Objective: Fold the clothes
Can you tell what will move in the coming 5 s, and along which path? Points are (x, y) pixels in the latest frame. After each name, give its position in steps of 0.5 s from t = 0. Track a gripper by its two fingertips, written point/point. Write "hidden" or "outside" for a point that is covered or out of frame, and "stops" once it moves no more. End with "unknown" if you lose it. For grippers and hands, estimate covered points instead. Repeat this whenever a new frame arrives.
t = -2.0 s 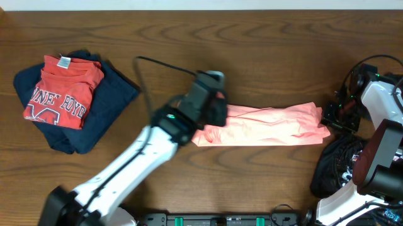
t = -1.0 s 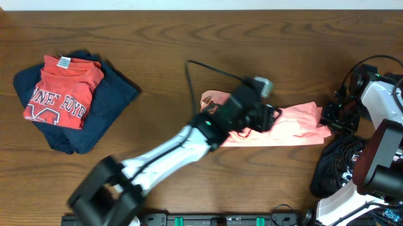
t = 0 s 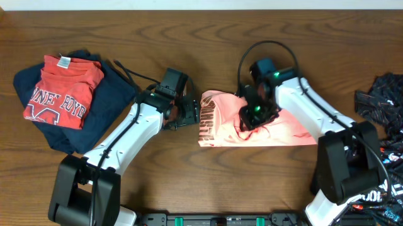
pink t-shirt: (259, 122) (259, 122) (259, 122) (261, 122) (264, 122) (267, 122) stops
robot's right gripper: (242, 129)/(250, 126) (276, 121)/(277, 121) (251, 127)/(263, 125) (258, 135)/(261, 134) (289, 126)/(291, 126) (283, 110)/(290, 112) (250, 120)/(253, 120) (266, 114)/(276, 115) (309, 105)/(340, 111) (316, 115)/(341, 124) (319, 123)/(319, 123)

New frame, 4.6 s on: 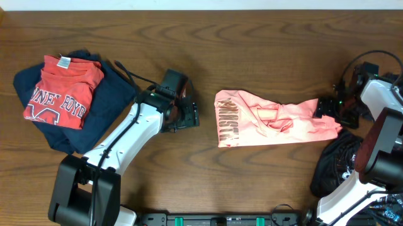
pink t-shirt: (272, 121) (269, 121) (265, 118) (259, 118) (255, 119) (255, 120) (259, 120) (263, 120) (271, 120) (202, 104) (81, 77)
robot's left gripper: (177, 123)/(198, 119) (177, 123)/(198, 119) (177, 123)/(198, 119) (176, 123)/(198, 120) (178, 121)/(202, 117) (185, 118)/(210, 113) (196, 121)/(223, 119) (223, 124)/(248, 129) (254, 121)/(266, 126) (204, 71)/(205, 71) (71, 77)/(71, 76)
robot's right gripper: (314, 116)/(337, 124) (321, 119)/(322, 120) (292, 100)/(292, 100) (235, 123)/(242, 121) (241, 104)/(263, 100) (260, 117)/(267, 116) (260, 125)/(277, 124) (282, 92)/(306, 94) (290, 99)/(314, 102) (291, 103)/(315, 106) (291, 102)/(315, 105)

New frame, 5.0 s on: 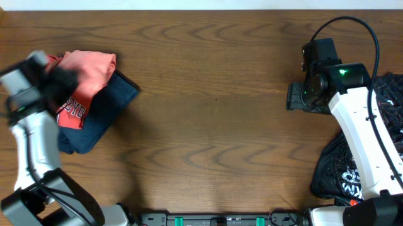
pink t-shirt: (81, 77) (78, 80) (76, 84) stops
robot's left gripper: (71, 77)/(71, 76) (43, 91)/(53, 67) (147, 95)/(172, 87) (137, 143)/(167, 137) (116, 138)/(150, 138) (106, 147)/(142, 149) stops
robot's right gripper: (291, 102)/(315, 105) (291, 102)/(316, 105) (278, 92)/(307, 97) (289, 117)/(321, 126) (306, 116)/(342, 123) (307, 151)/(343, 160) (307, 151)/(344, 159) (303, 146)/(337, 150) (290, 126)/(323, 125) stops

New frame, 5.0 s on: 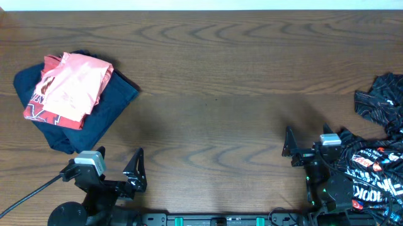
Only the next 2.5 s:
robot's left gripper: (106, 147)/(142, 148) (107, 152)/(142, 151) (106, 137)/(139, 133) (104, 129)/(137, 126) stops

